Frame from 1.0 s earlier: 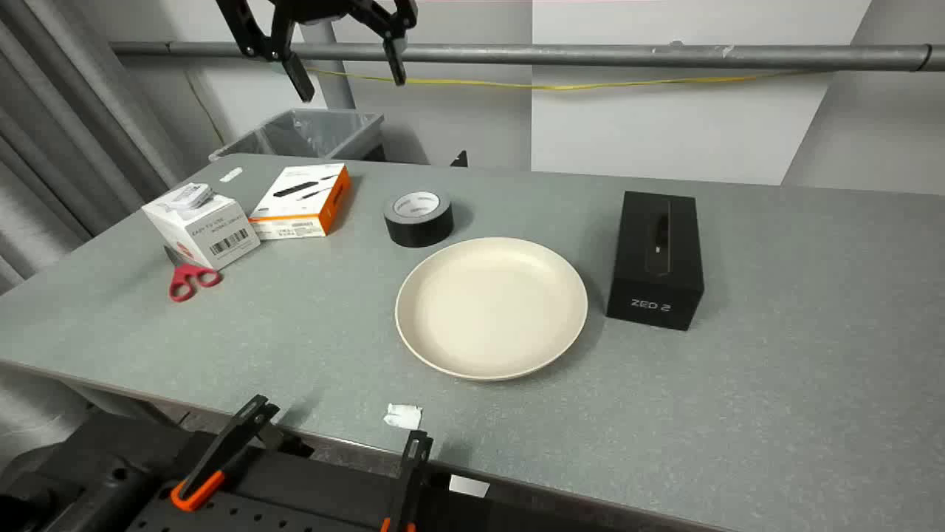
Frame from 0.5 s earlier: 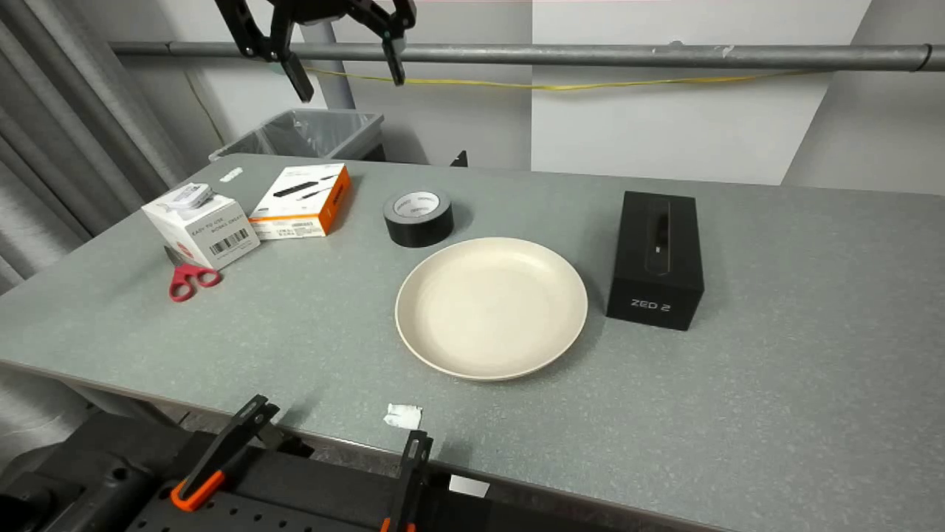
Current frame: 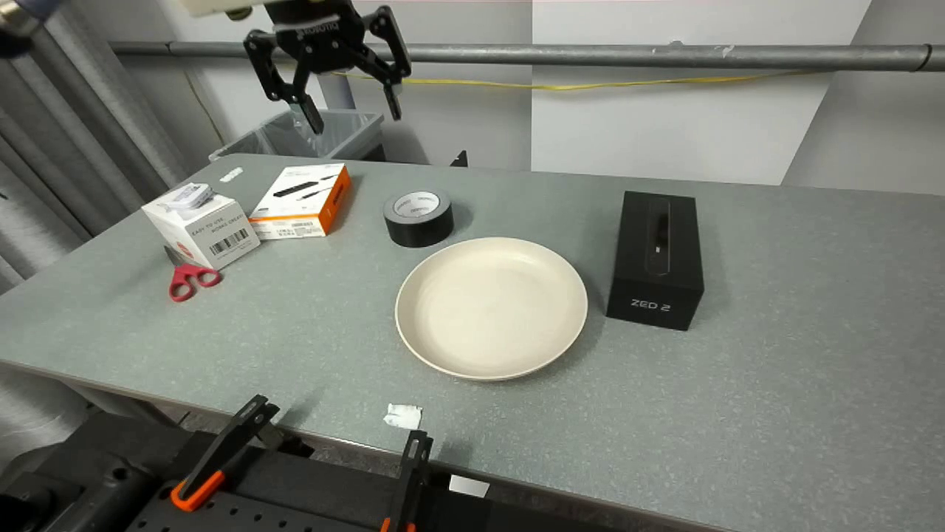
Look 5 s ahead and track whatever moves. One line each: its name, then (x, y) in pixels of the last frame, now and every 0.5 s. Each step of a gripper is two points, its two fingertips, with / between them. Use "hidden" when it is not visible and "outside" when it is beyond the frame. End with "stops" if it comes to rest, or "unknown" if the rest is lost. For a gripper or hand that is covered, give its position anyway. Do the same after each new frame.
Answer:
black duct tape roll: (418, 217) (418, 217) (418, 217) (418, 217) (418, 217) (420, 209) (433, 194) (459, 224) (475, 275) (477, 285) (478, 284)
gripper: (395, 115)/(324, 130) (412, 157)/(352, 168) (410, 161)/(351, 171) (411, 187)/(361, 191) (408, 213)/(369, 215) (404, 216)/(391, 216) (416, 201)/(402, 201) (440, 236)/(424, 236) (449, 285)/(432, 284) (455, 288)/(439, 286) (468, 290)/(422, 284)

